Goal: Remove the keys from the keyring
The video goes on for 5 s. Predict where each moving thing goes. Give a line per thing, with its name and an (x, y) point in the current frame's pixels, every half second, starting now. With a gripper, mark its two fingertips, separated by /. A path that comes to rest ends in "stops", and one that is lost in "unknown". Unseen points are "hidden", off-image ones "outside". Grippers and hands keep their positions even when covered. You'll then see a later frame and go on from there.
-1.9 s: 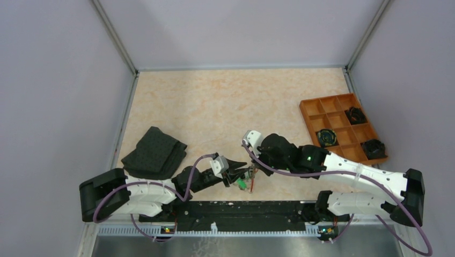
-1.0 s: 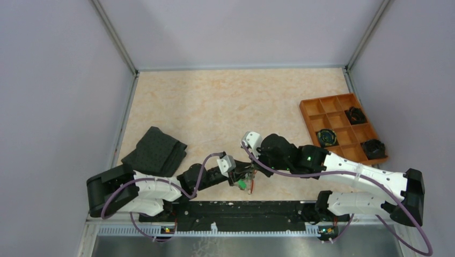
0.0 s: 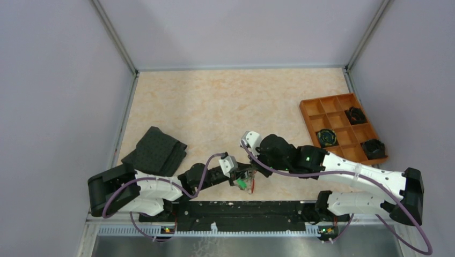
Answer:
robot's right gripper: (253, 167)/(254, 166) (259, 164)/(259, 163) (259, 164)/(259, 164) (258, 162)/(259, 162) (256, 165)/(257, 164) (256, 166)/(256, 166) (257, 165)/(257, 164) (260, 165)/(260, 164) (259, 165)/(259, 165) (259, 165)/(260, 165) (267, 154)/(267, 154)

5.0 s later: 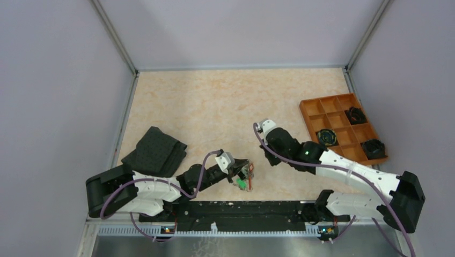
metal keyring with red grip and tagged keys: (246, 177) (246, 173) (246, 172) (246, 172) (246, 171) (247, 170) (249, 164) (246, 144) (243, 135) (240, 127) (239, 126)
key with blue tag: hidden hidden (281, 141) hidden (279, 132) (279, 132) (279, 132) hidden (279, 132) stops
robot's left gripper: (248, 161)/(248, 161) (242, 151)/(242, 151) (241, 151)/(241, 151) (239, 150)/(239, 150) (241, 150)/(241, 150) (244, 150)/(244, 150) (234, 140)/(246, 144) (224, 135)/(234, 135) (228, 141)/(236, 140) (233, 134)/(239, 132) (236, 130)/(238, 129)
robot's right gripper: (266, 155)/(267, 154) (277, 135)/(278, 135) (275, 133)/(281, 133) (260, 138)/(270, 136) (246, 163)/(253, 156) (247, 162)/(251, 159) (251, 153)/(252, 153) (256, 137)/(256, 137) (253, 128)/(253, 129) (250, 123)/(250, 123) (248, 124)/(248, 124)

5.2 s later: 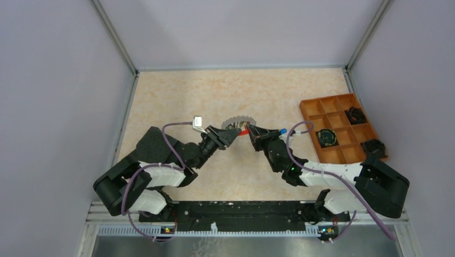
metal keyring with red grip and tagged keys: (239, 126) (246, 130) (246, 141) (245, 155) (244, 154) (245, 149) stops
robot's left gripper: (238, 129)/(240, 128) (246, 134)/(246, 134) (243, 143)/(243, 143) (239, 157)/(239, 157) (237, 157)/(237, 157) (237, 152)/(237, 152) (237, 147)/(237, 147) stops
robot's right gripper: (248, 125)/(247, 125) (250, 129)/(251, 136) (265, 148)/(268, 150) (261, 169)/(264, 165) (259, 173)/(262, 166) (261, 173)/(263, 165) (262, 170)/(264, 164) (259, 171)/(261, 164) (257, 169)/(259, 163) (255, 167)/(257, 161) (254, 166)/(256, 160)

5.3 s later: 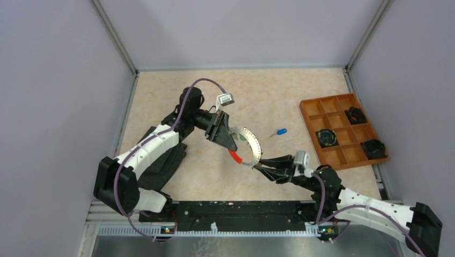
metal keyring with red grip and tagged keys: (245, 146) (245, 146) (245, 147) (244, 144) (242, 141) (241, 145) (245, 163) (255, 170) stops
robot's left gripper: (236, 148)/(236, 148) (236, 148)/(236, 148) (236, 149)/(236, 149) (236, 147)/(236, 147) (234, 144)/(234, 144) (234, 149)/(234, 149) (227, 155)/(231, 156) (224, 148)/(230, 153) (243, 154)/(246, 160) (247, 155)/(250, 164) (250, 158)/(252, 164)
robot's right gripper: (253, 165)/(255, 160) (253, 163)/(253, 160) (255, 161)/(256, 160) (260, 158)/(260, 158) (260, 156)/(260, 156) (260, 155)/(260, 155) (257, 156)/(257, 156) (257, 161)/(258, 160) stops

